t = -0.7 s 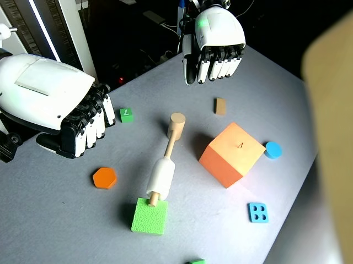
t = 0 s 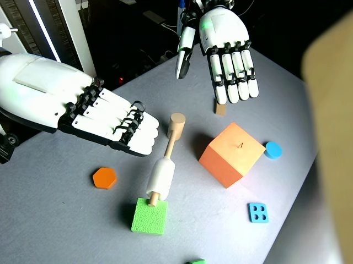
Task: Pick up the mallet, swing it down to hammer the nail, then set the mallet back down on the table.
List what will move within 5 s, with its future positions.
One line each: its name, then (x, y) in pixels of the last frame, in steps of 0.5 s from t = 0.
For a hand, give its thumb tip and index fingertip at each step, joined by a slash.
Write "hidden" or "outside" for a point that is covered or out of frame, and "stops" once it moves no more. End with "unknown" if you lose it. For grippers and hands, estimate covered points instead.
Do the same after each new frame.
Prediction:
wooden mallet with white grip: (166, 161) (166, 161) (166, 161) (166, 161) (165, 160) (164, 160) (162, 157) (151, 153) (154, 147) (188, 150) (212, 160)
left robot hand: (102, 102)/(156, 123) (129, 122)/(171, 146) (150, 140)/(185, 161) (156, 152)/(192, 168) (155, 159)/(191, 176) (156, 162)/(189, 177) (156, 162)/(173, 174) (148, 156)/(151, 163) (148, 150)/(152, 159) (181, 152)/(185, 162) (207, 160)/(209, 170)
right robot hand: (179, 78)/(222, 103) (184, 84)/(221, 112) (188, 90)/(222, 121) (190, 95)/(223, 127) (190, 99)/(223, 130) (187, 101)/(219, 133) stops

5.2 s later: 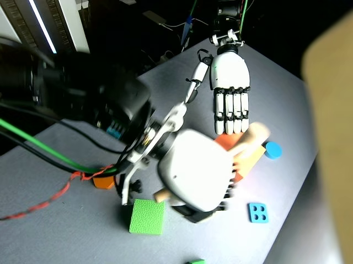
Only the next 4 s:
wooden mallet with white grip: (211, 165) (199, 170) (149, 135) (150, 139) (155, 157) (155, 155) (156, 151) (163, 160) (171, 166)
left robot hand: (205, 164)/(207, 174) (190, 170)/(192, 182) (152, 133)/(152, 144) (152, 135)/(157, 145) (155, 153)/(162, 161) (154, 147)/(170, 158) (155, 137)/(182, 152) (155, 137)/(193, 152) (138, 127)/(181, 137)
right robot hand: (186, 102)/(220, 134) (186, 102)/(220, 134) (187, 102)/(220, 134) (188, 103)/(223, 135) (195, 92)/(236, 123) (190, 84)/(229, 117) (185, 79)/(222, 112) (185, 79)/(225, 111) (181, 76)/(222, 109)

